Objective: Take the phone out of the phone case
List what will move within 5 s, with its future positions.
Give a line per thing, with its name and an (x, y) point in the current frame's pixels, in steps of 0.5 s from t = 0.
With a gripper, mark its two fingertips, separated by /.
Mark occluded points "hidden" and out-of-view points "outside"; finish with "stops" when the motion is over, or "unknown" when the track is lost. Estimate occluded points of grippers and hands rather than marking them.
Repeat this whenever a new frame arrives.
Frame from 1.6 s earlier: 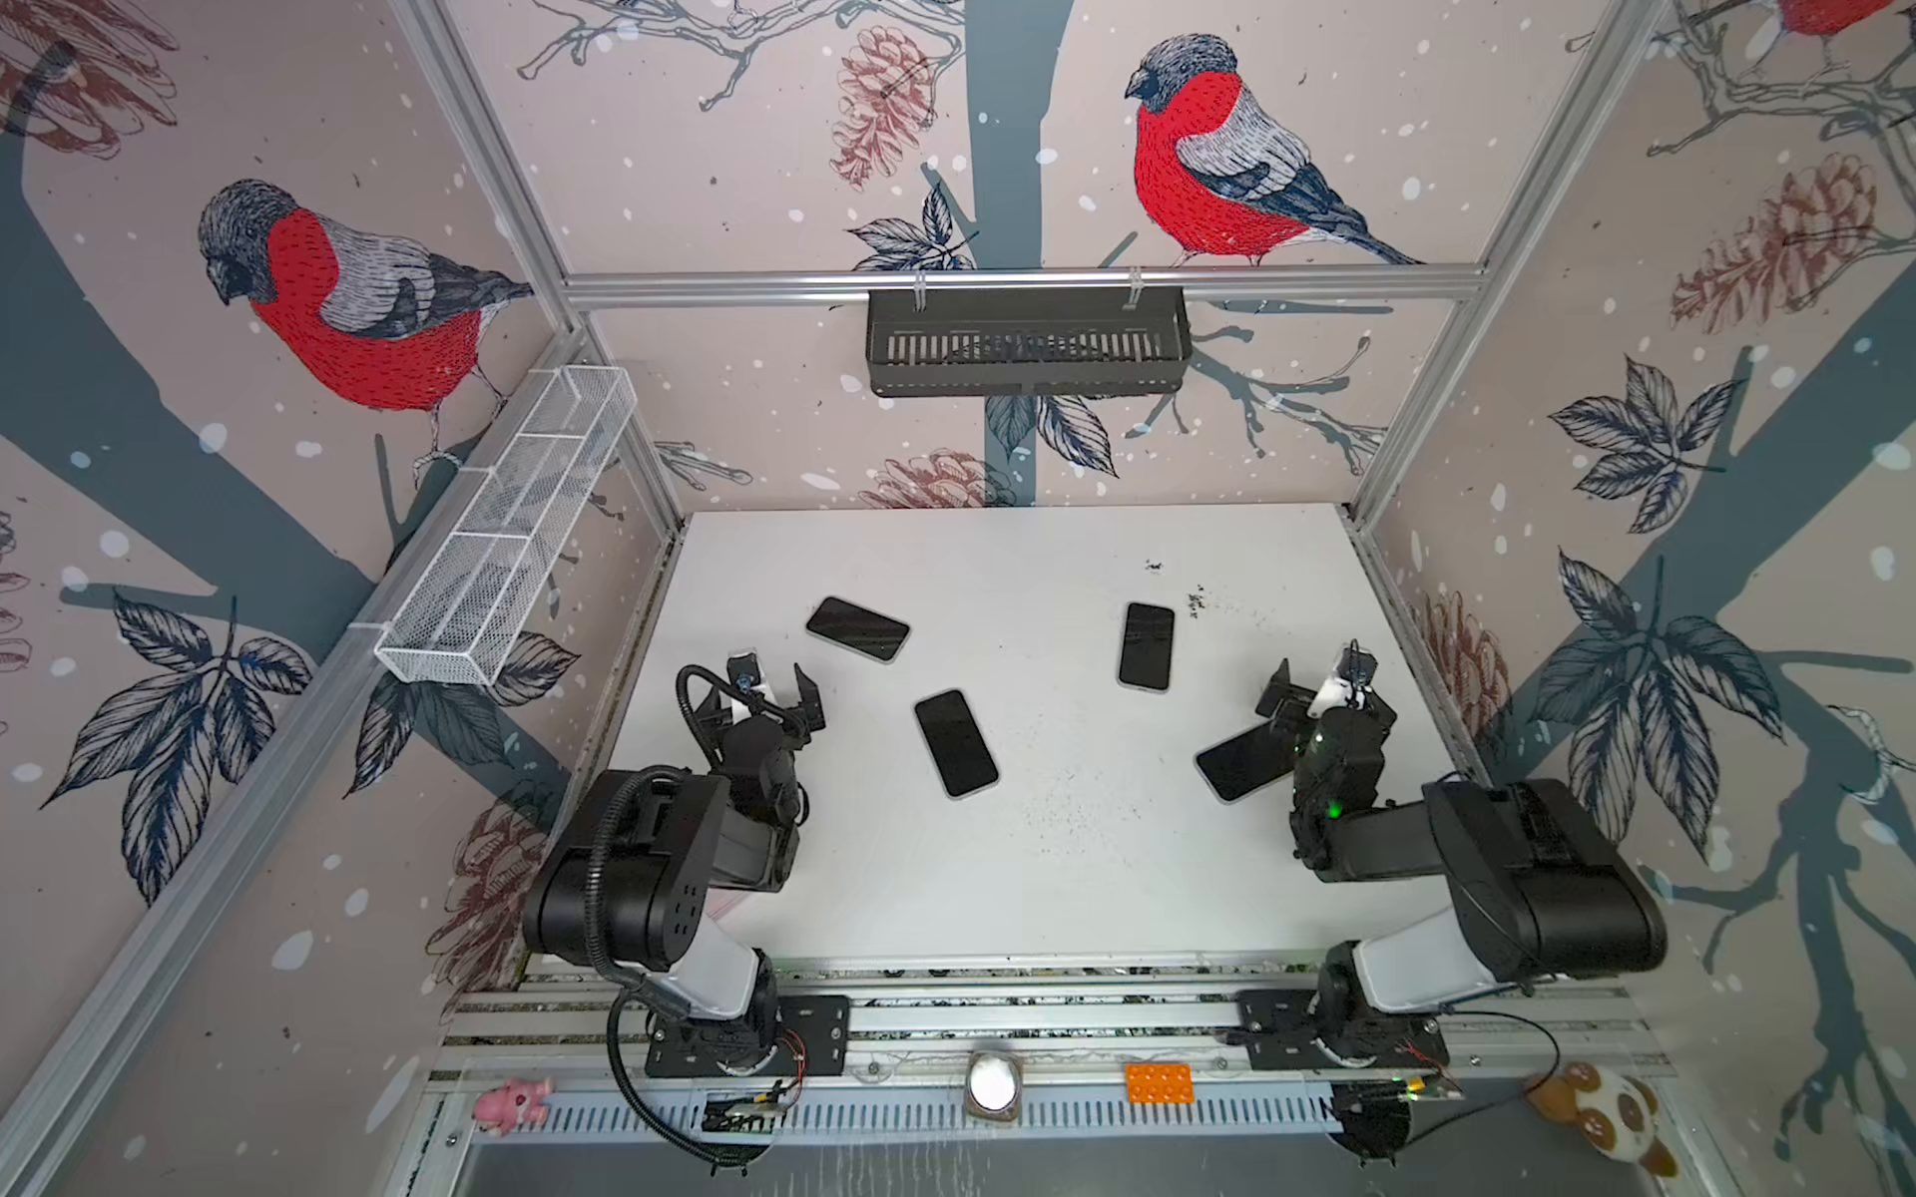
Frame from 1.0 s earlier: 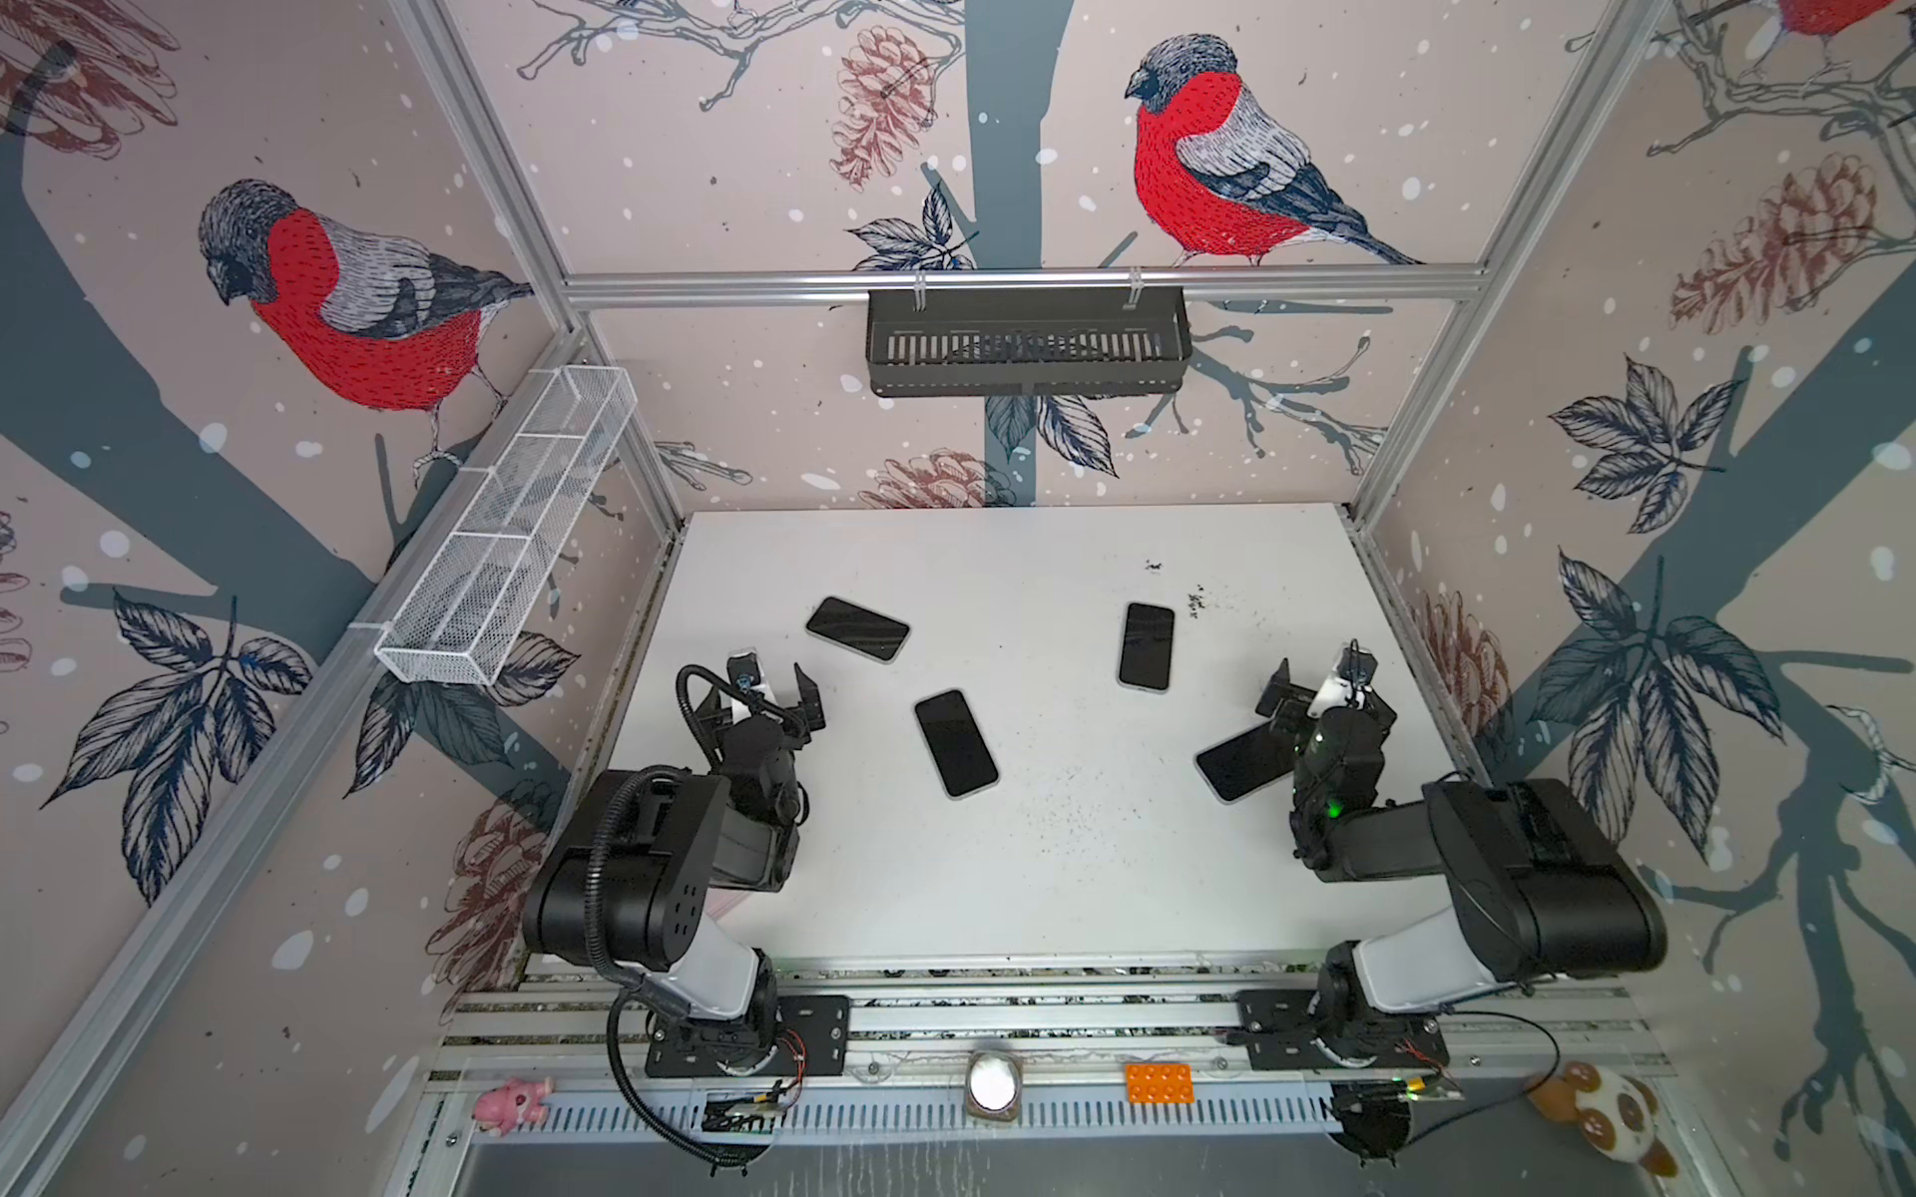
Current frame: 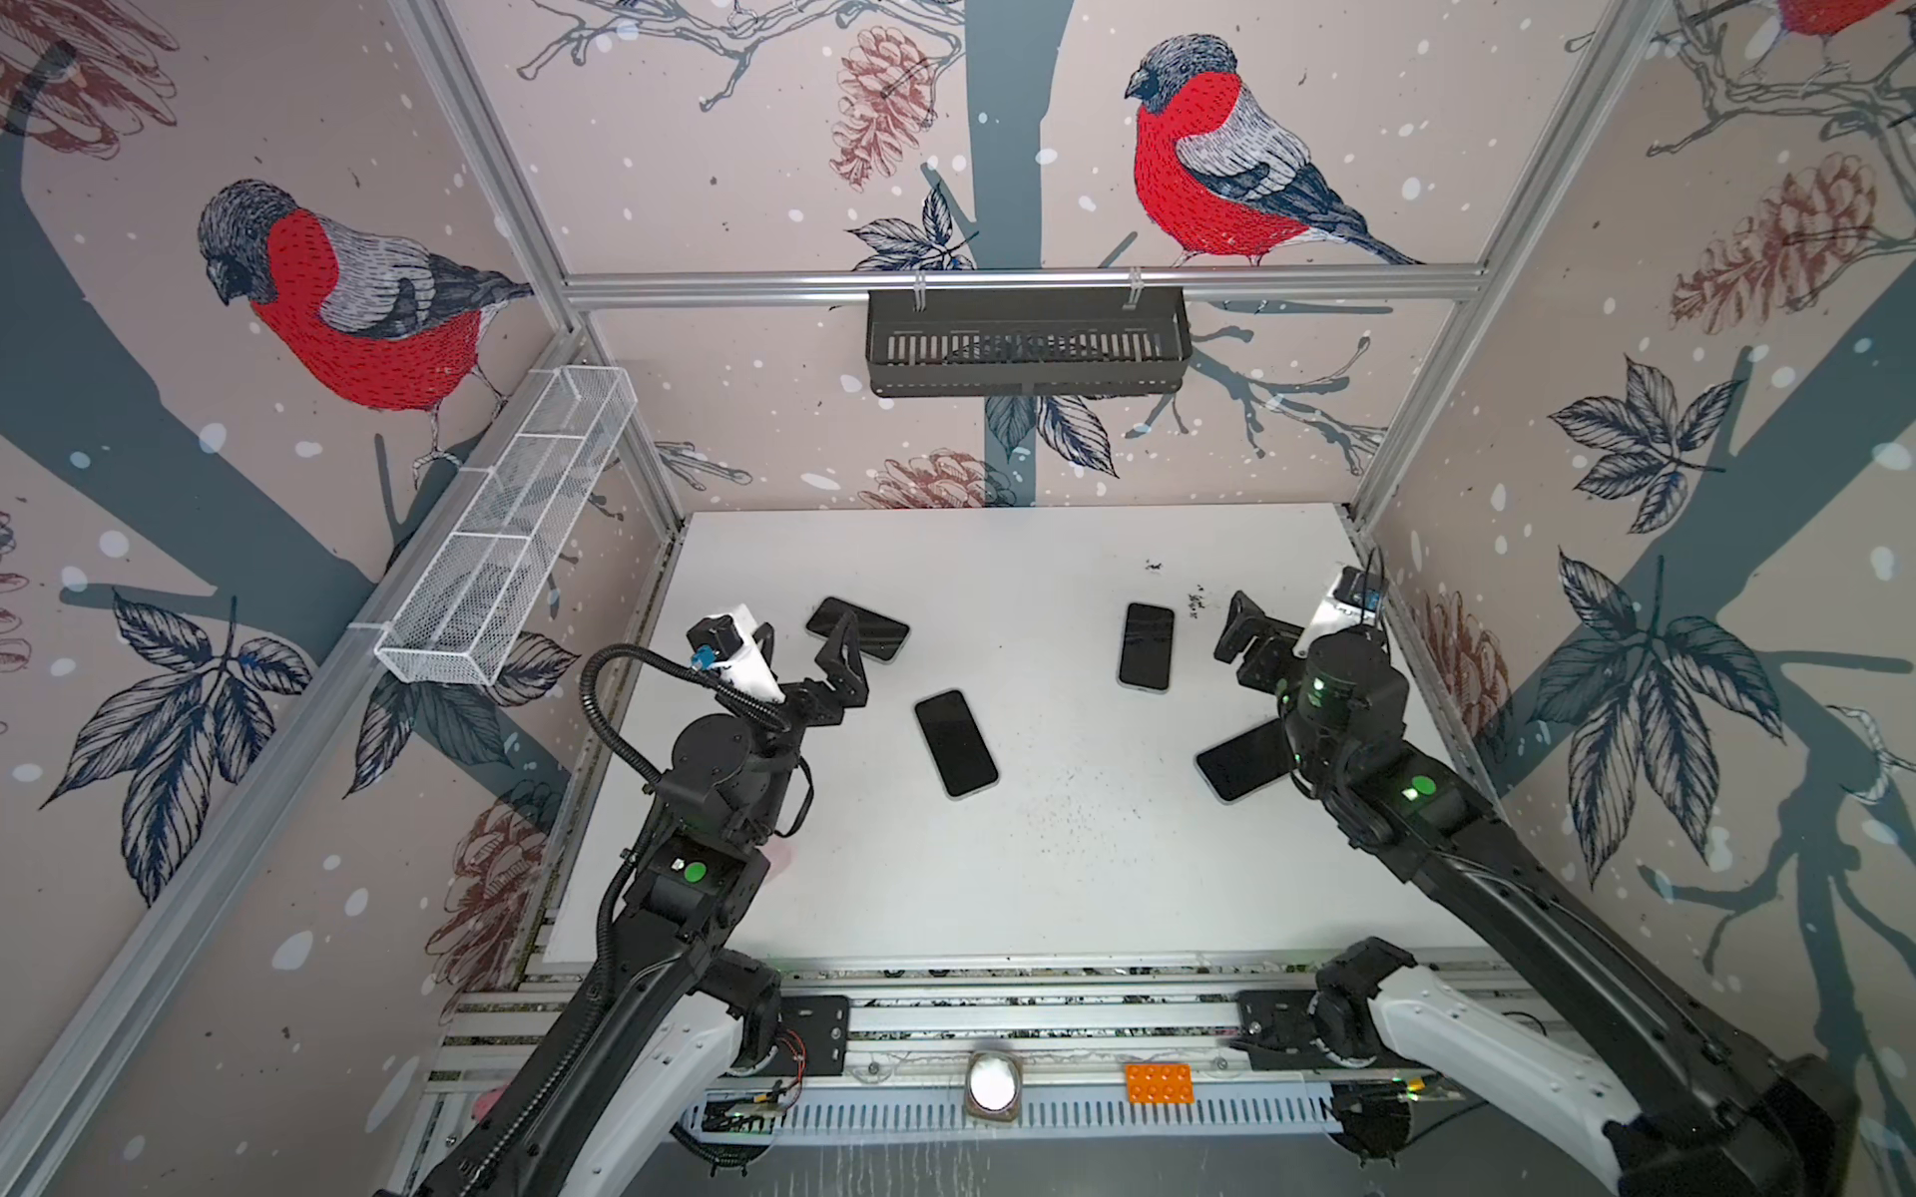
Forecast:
black phone: (1248, 760) (1248, 760) (1247, 759) (1240, 751) (1230, 739) (1222, 735) (1181, 715) (1149, 702) (1148, 698) (1147, 694) (1136, 688)
light blue phone case: (1248, 760) (1248, 760) (1247, 759) (1240, 751) (1230, 739) (1222, 735) (1181, 715) (1149, 702) (1148, 698) (1147, 694) (1136, 688)
robot's left gripper: (772, 625)/(850, 615) (842, 695)/(923, 700) (833, 704)/(916, 709) (825, 704)/(909, 707) (824, 707)/(908, 710) (823, 709)/(906, 711) (872, 717)/(948, 725) (925, 698)/(993, 710) (897, 698)/(969, 710) (885, 708)/(957, 718) (871, 716)/(945, 727)
robot's right gripper: (1238, 596)/(1319, 621) (1247, 706)/(1319, 740) (1228, 752)/(1293, 789) (1216, 725)/(1279, 761) (1198, 709)/(1266, 731) (1203, 718)/(1263, 737) (1206, 729)/(1241, 739) (1176, 701)/(1245, 721) (1145, 713)/(1208, 739) (1122, 675)/(1184, 697) (1104, 678)/(1169, 687)

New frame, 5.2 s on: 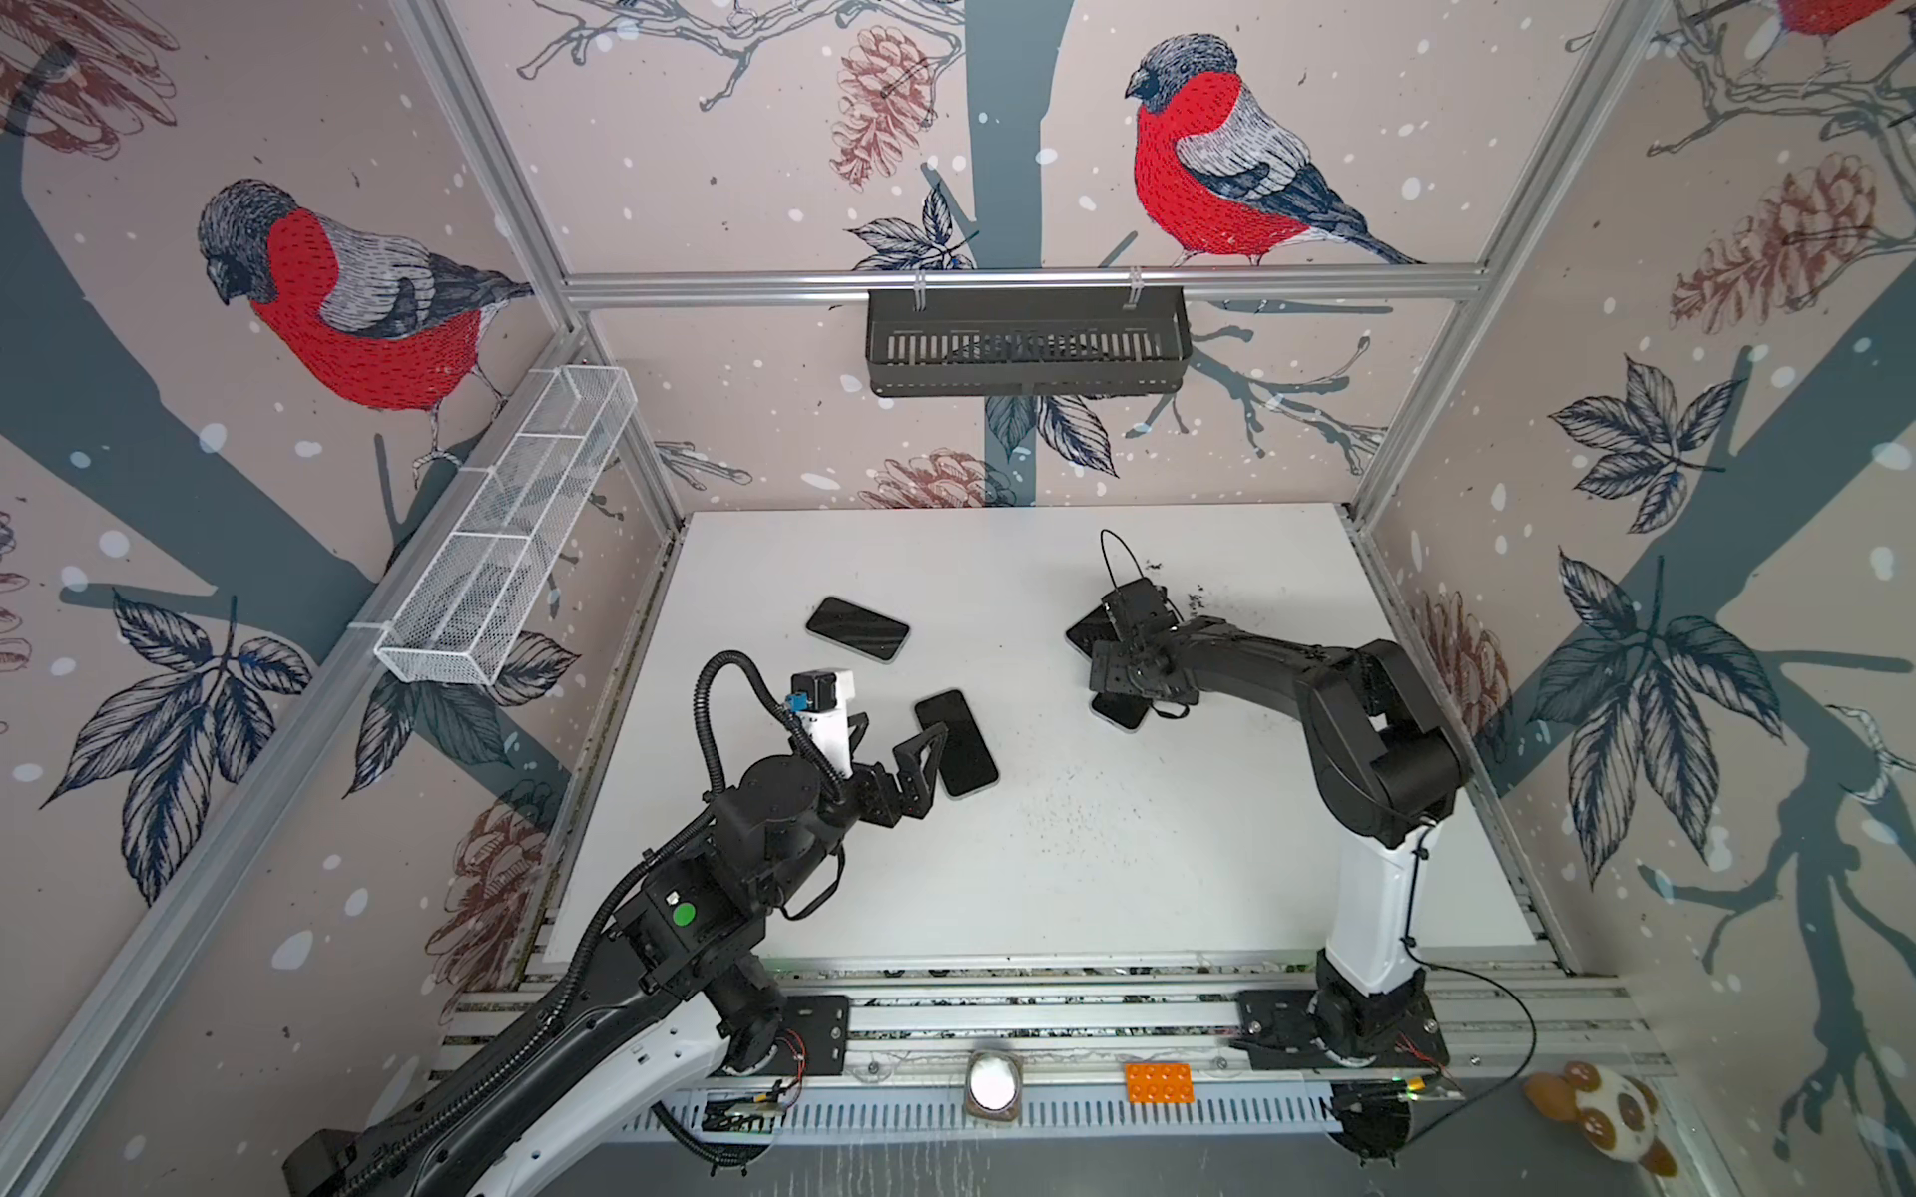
black phone: (1132, 685) (1156, 693) (1161, 694) (1161, 694) (1161, 694) (1161, 694) (1161, 694) (1161, 685) (1108, 673) (1060, 685) (1058, 692)
light blue phone case: (1132, 685) (1156, 693) (1161, 694) (1161, 694) (1161, 694) (1161, 694) (1161, 694) (1161, 685) (1108, 673) (1060, 685) (1058, 692)
robot's left gripper: (870, 717)/(943, 728) (871, 721)/(944, 731) (873, 721)/(946, 732) (874, 723)/(946, 735) (874, 725)/(946, 736) (878, 726)/(950, 738) (888, 725)/(960, 737) (932, 715)/(998, 728) (984, 695)/(1036, 697) (1017, 691)/(1051, 687) (1012, 684)/(1041, 678)
robot's right gripper: (1104, 680)/(1169, 688) (1133, 703)/(1200, 709) (1135, 707)/(1202, 708) (1138, 699)/(1207, 698) (1134, 711)/(1202, 710) (1127, 710)/(1193, 709) (1140, 706)/(1187, 705) (1140, 697)/(1189, 695) (1084, 691)/(1130, 681) (1040, 709)/(1081, 689) (1036, 720)/(1076, 698)

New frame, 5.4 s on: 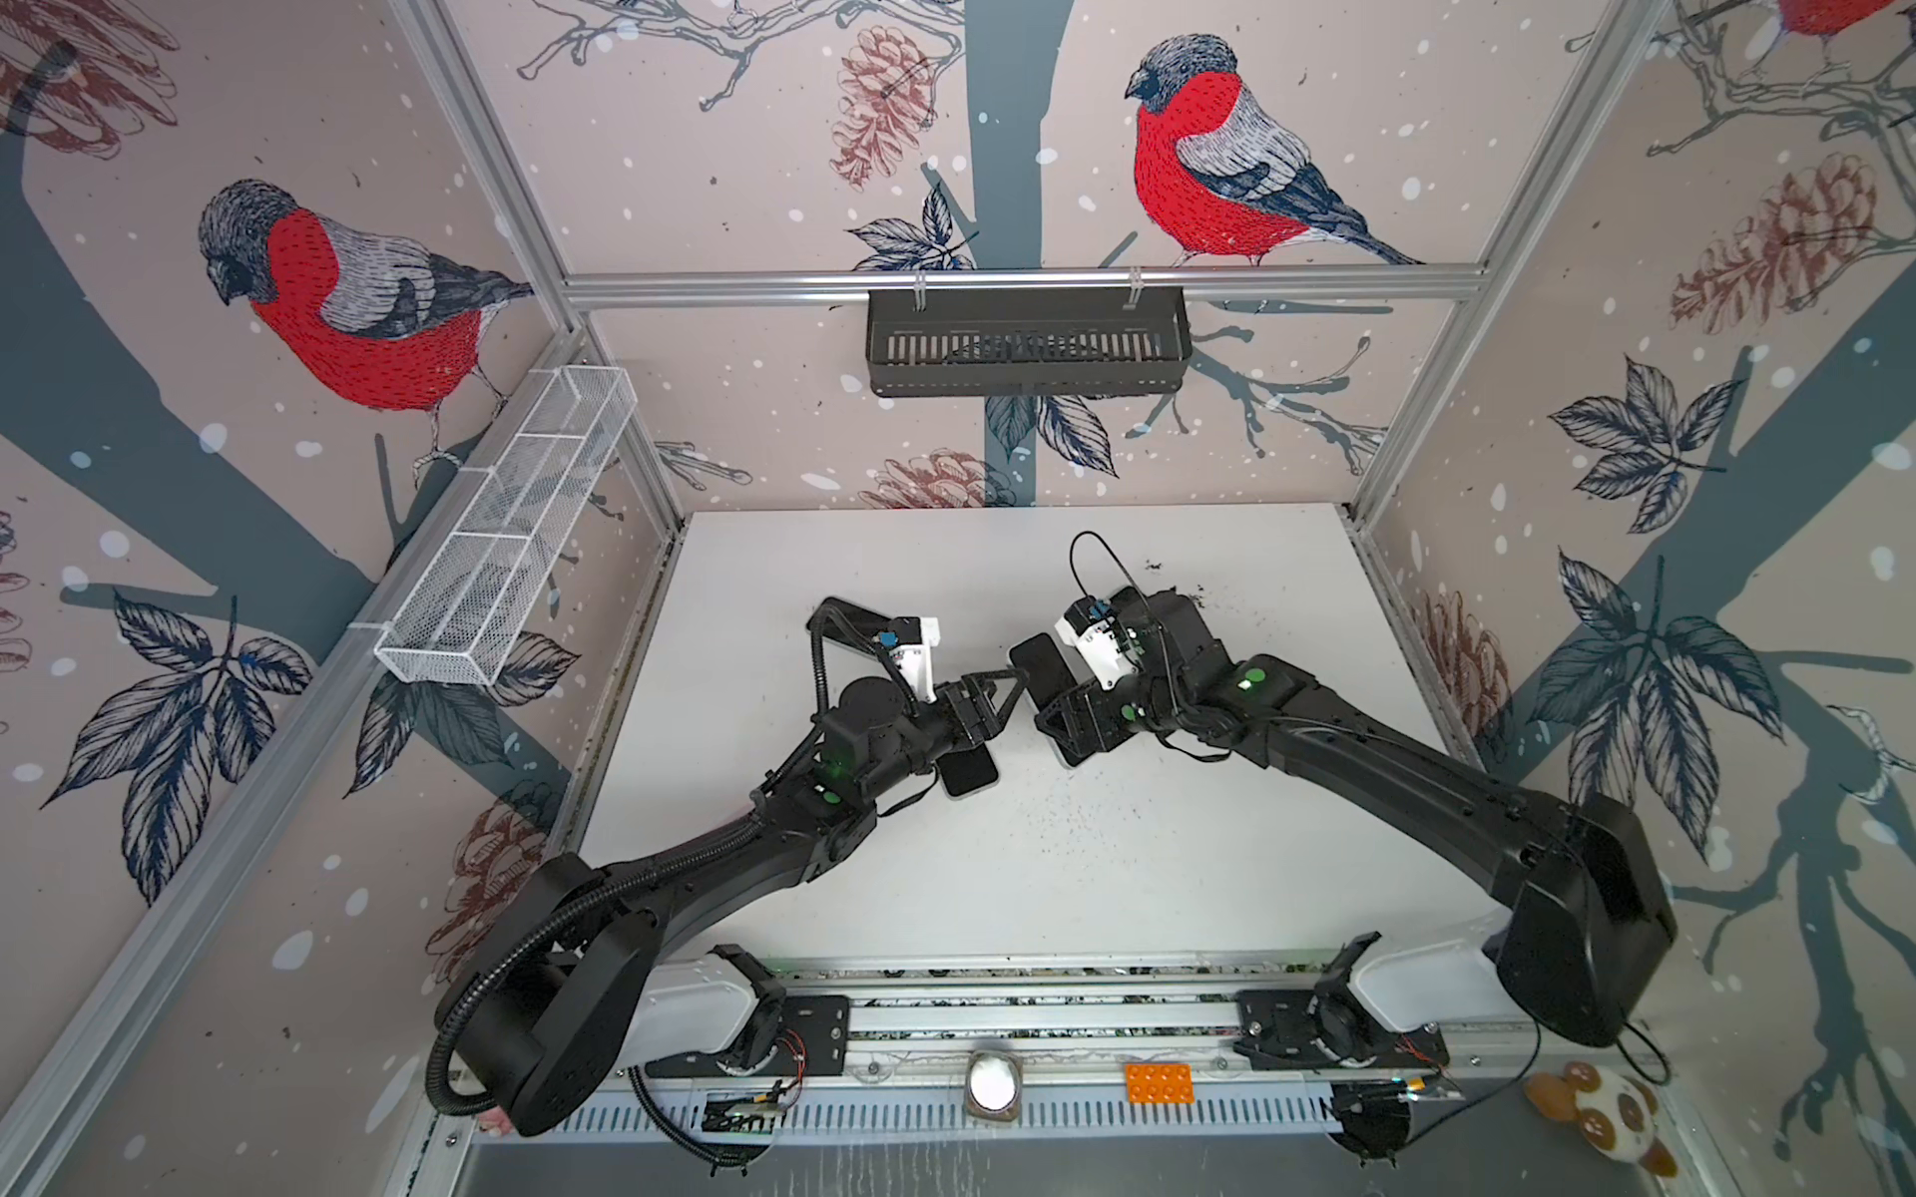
black phone: (1057, 697) (1048, 703) (1037, 690) (1005, 639) (990, 597) (999, 601) (1003, 609) stops
light blue phone case: (1057, 697) (1048, 703) (1037, 690) (1005, 639) (990, 597) (999, 601) (1003, 609) stops
robot's left gripper: (995, 683)/(1025, 674) (1016, 685)/(1033, 679) (1020, 679)/(1025, 677) (964, 621)/(967, 619) (943, 584)/(942, 582) (956, 597)/(953, 595) (961, 604)/(959, 602) stops
robot's right gripper: (1039, 721)/(1078, 699) (1030, 730)/(1068, 707) (1031, 726)/(1074, 700) (1095, 677)/(1147, 652) (1112, 683)/(1136, 669) (1086, 693)/(1088, 670) (1064, 697)/(1066, 677) stops

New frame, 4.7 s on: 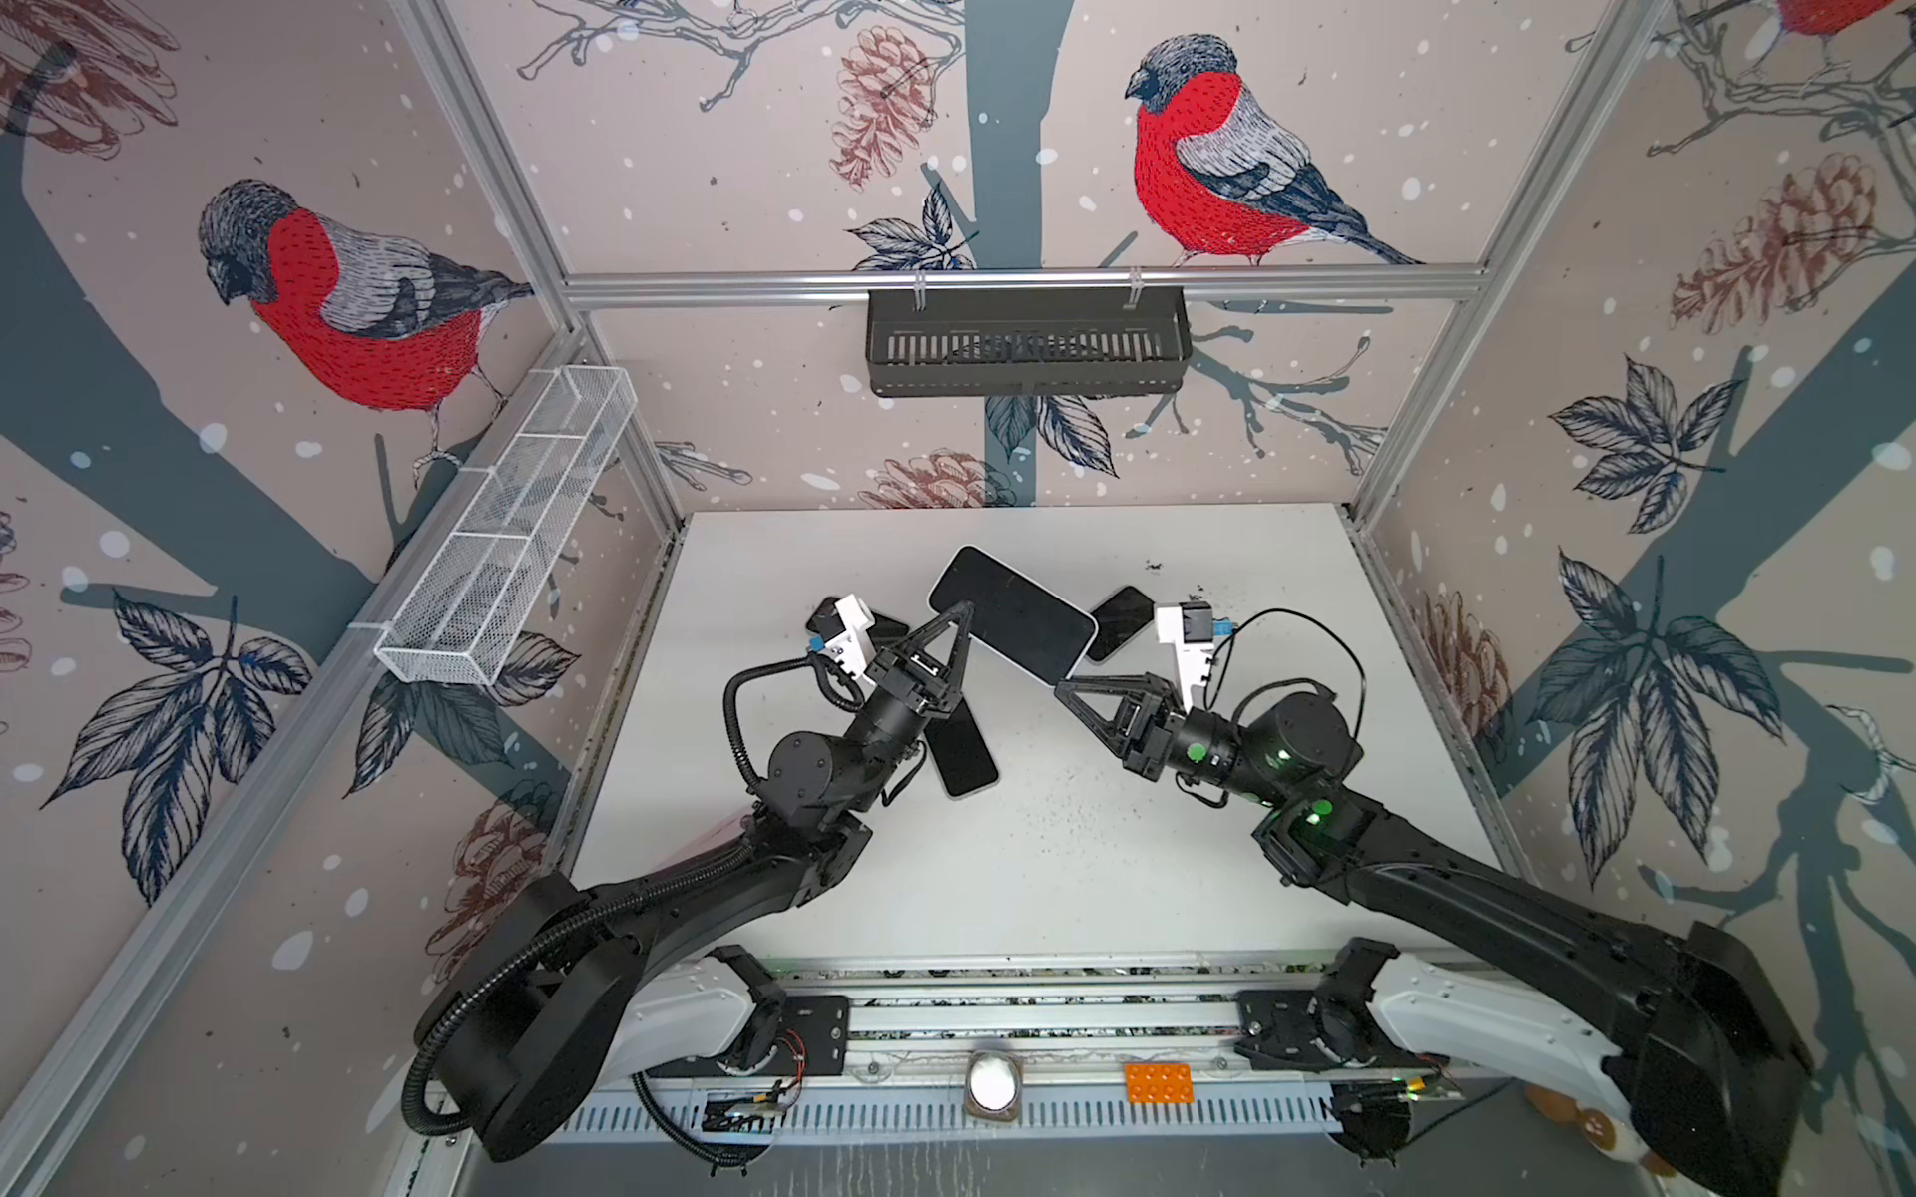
black phone: (1012, 613) (1012, 613) (1029, 618) (1022, 620) (1035, 624) (1046, 630) (1051, 634) (1052, 632) (1057, 620) (1062, 608) (1057, 557)
light blue phone case: (1012, 613) (1012, 613) (1029, 618) (1022, 620) (1035, 624) (1046, 630) (1051, 634) (1052, 632) (1057, 620) (1062, 608) (1057, 557)
robot's left gripper: (972, 609)/(969, 607) (974, 609)/(972, 607) (978, 606)/(975, 603) (976, 613)/(974, 610) (997, 622)/(995, 619) (1008, 621)/(1007, 619) (1011, 622)/(1010, 621) (1011, 623)/(1010, 622) (1015, 625)/(1014, 624) (1023, 602)/(1022, 601) (1019, 552)/(1017, 550)
robot's right gripper: (1058, 687)/(1058, 684) (1058, 685)/(1059, 681) (1057, 663)/(1060, 660) (1104, 700)/(1130, 671) (1137, 664)/(1144, 649) (1135, 665)/(1135, 654) (1132, 659)/(1131, 653) (1133, 654)/(1132, 650) (1130, 658)/(1129, 655) (1144, 630)/(1142, 630) (1139, 563)/(1135, 564)

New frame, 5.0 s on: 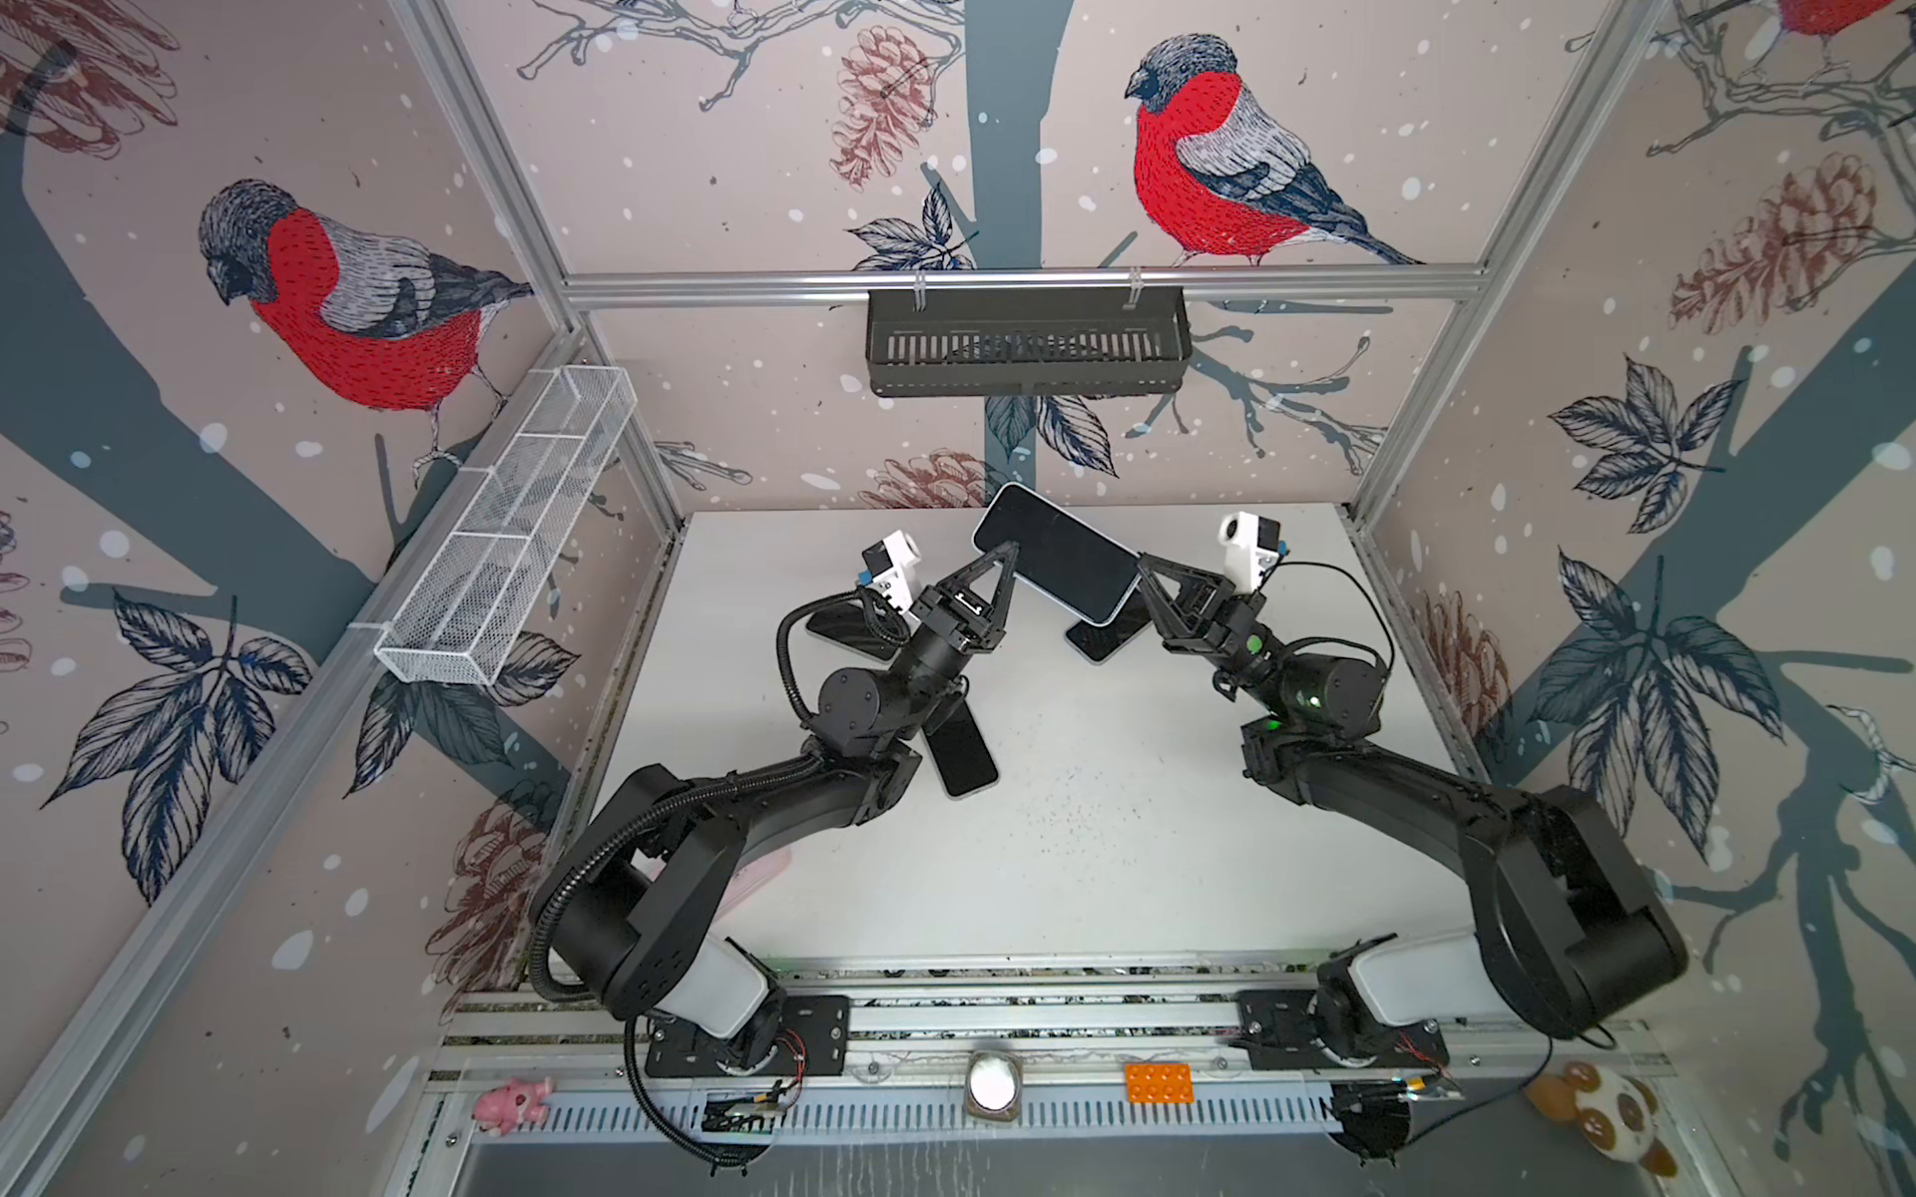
black phone: (1057, 554) (1051, 533) (1056, 506) (1063, 475) (1068, 510) (1073, 544) (1084, 569) (1084, 569) (1092, 579) (1101, 590) (1103, 606)
light blue phone case: (1057, 554) (1051, 533) (1056, 506) (1063, 475) (1068, 510) (1073, 544) (1084, 569) (1084, 569) (1092, 579) (1101, 590) (1103, 606)
robot's left gripper: (1018, 549)/(1016, 547) (1015, 530)/(1014, 528) (1014, 508)/(1012, 506) (1014, 466)/(1010, 465) (996, 483)/(992, 482) (1030, 534)/(1028, 531) (1040, 556)/(1038, 553) (1044, 557)/(1041, 554) (1043, 553)/(1041, 550) (1058, 570)/(1058, 568) (1071, 582)/(1072, 578)
robot's right gripper: (1139, 561)/(1134, 561) (1128, 544)/(1123, 547) (1137, 516)/(1130, 519) (1139, 491)/(1127, 499) (1215, 512)/(1187, 520) (1154, 613)/(1151, 606) (1153, 625)/(1151, 620) (1153, 621)/(1151, 618) (1145, 617)/(1144, 615) (1155, 612)/(1154, 612) (1158, 634)/(1158, 635)

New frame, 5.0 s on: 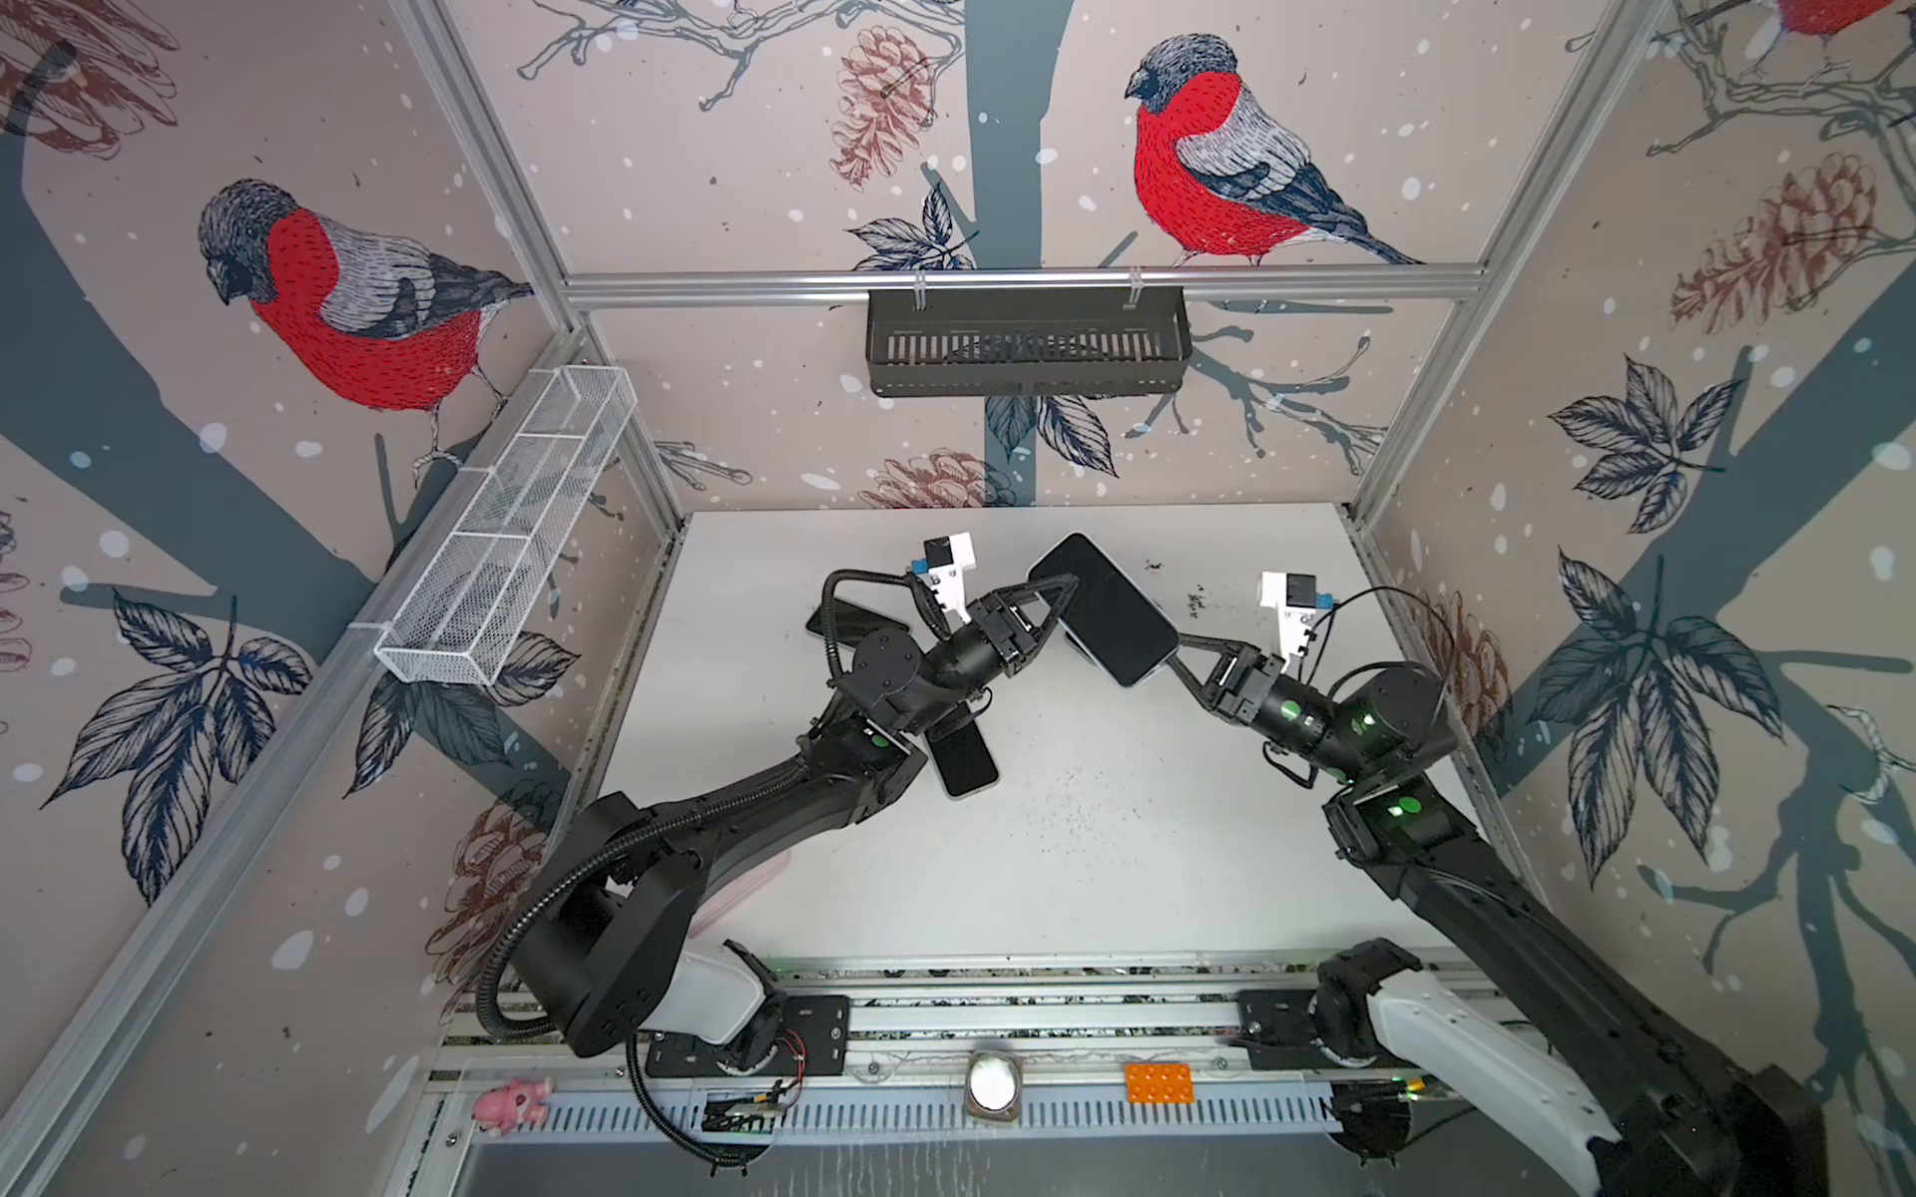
black phone: (1102, 607) (1111, 628) (1121, 652) (1129, 682) hidden hidden hidden hidden hidden (1093, 739) (1084, 761)
light blue phone case: (1102, 607) (1111, 628) (1121, 652) (1129, 682) hidden hidden hidden (1153, 694) (1159, 698) (1152, 719) (1150, 733)
robot's left gripper: (1071, 586)/(1073, 579) (1036, 616)/(1067, 592) (1085, 600)/(1152, 628) (1124, 649)/(1174, 692) (1126, 650)/(1169, 685) (1131, 656)/(1157, 679) (1140, 671)/(1145, 676) (1122, 661)/(1128, 667) (1087, 682)/(1091, 688) (1094, 733)/(1096, 739) (1090, 759)/(1091, 765)
robot's right gripper: (1157, 636)/(1157, 637) (1159, 656)/(1159, 658) (1162, 667)/(1162, 670) (1160, 673)/(1160, 676) (1163, 675)/(1163, 678) (1166, 680)/(1166, 683) (1166, 680)/(1166, 683) (1169, 708)/(1170, 711) (1219, 723)/(1220, 726) (1208, 753)/(1209, 756) (1188, 757)/(1189, 761)

